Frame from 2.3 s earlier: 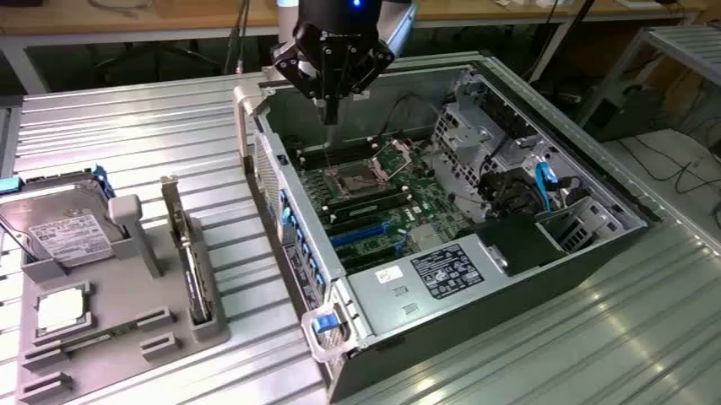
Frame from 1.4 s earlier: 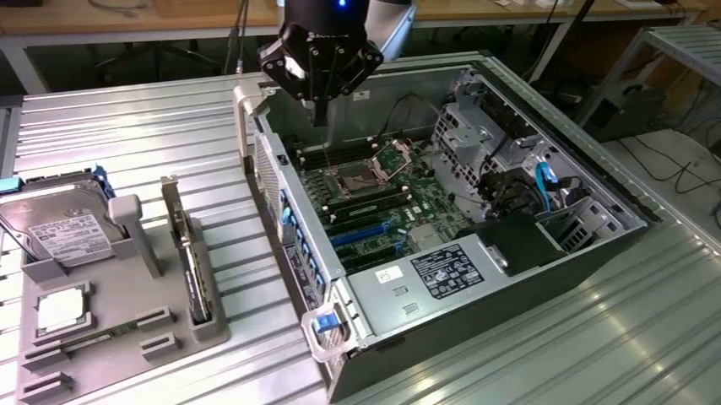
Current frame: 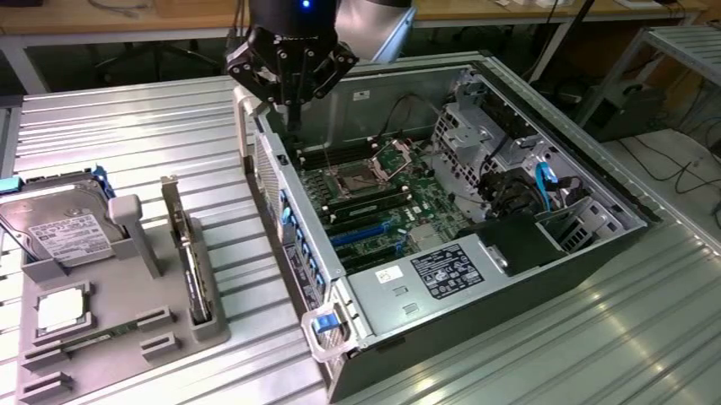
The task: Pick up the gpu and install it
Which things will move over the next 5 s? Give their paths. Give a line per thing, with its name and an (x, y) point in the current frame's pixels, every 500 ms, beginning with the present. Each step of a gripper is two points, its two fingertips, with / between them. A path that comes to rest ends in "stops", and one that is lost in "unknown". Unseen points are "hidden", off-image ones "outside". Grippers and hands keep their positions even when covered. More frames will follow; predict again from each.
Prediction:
gripper: (293, 125)/(293, 125) (288, 126)/(287, 126) (276, 128)/(275, 128) (263, 130)/(262, 130) (250, 132)/(249, 132) (237, 134)/(236, 134) (223, 136)/(223, 136) (210, 138)/(209, 139) (196, 141)/(195, 141) (182, 143)/(181, 143) (167, 145)/(166, 146)

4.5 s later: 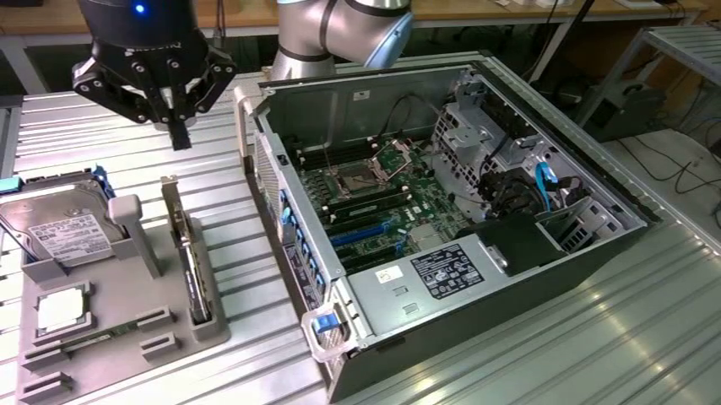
gripper: (182, 143)/(181, 143) (167, 145)/(166, 146) (153, 148)/(152, 148) (151, 148)/(150, 148) (151, 148)/(150, 148) (159, 146)/(141, 150) (171, 143)/(129, 151) (176, 152)/(126, 162) (179, 163)/(129, 174) (183, 180)/(133, 192) (186, 190)/(137, 201)

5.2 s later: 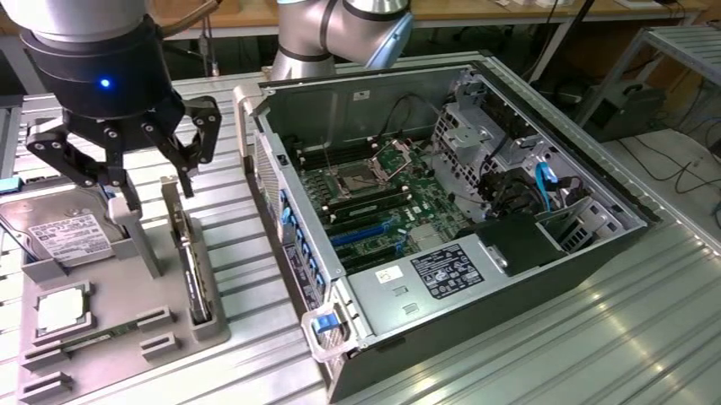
gripper: (186, 192)/(138, 203) (189, 201)/(142, 213) (193, 210)/(147, 222) (197, 218)/(152, 231) (200, 224)/(155, 236) (202, 228)/(158, 241) (204, 233)/(161, 246) (205, 238)/(163, 251) (206, 243)/(165, 256) (208, 248)/(167, 260) (209, 253)/(169, 265)

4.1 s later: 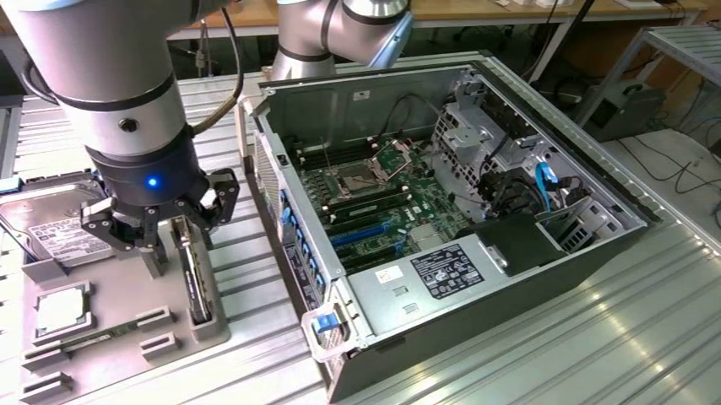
gripper: (207, 244)/(166, 257) (208, 249)/(168, 261) (209, 253)/(170, 266) (211, 258)/(172, 270) (212, 262)/(173, 274) (213, 266)/(175, 279) (214, 269)/(177, 282) (214, 269)/(177, 282) (214, 269)/(177, 282) (210, 271)/(181, 281) (205, 273)/(187, 279)

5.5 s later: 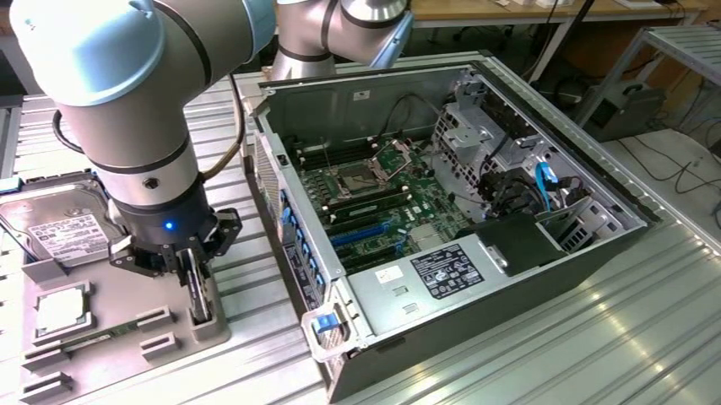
gripper: (204, 273)/(188, 279) (204, 274)/(188, 279) (204, 274)/(188, 279) (203, 273)/(188, 278) (203, 270)/(187, 275) (202, 268)/(187, 274) (202, 267)/(186, 272) (201, 265)/(186, 270) (201, 263)/(185, 268) stops

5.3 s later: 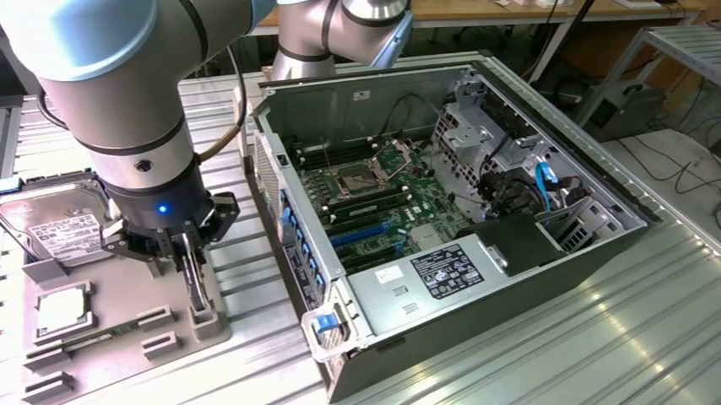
graphics card: (185, 245) (184, 244) (184, 243) (184, 241) (183, 240) (183, 238) (182, 237) (181, 235) (181, 234) stops

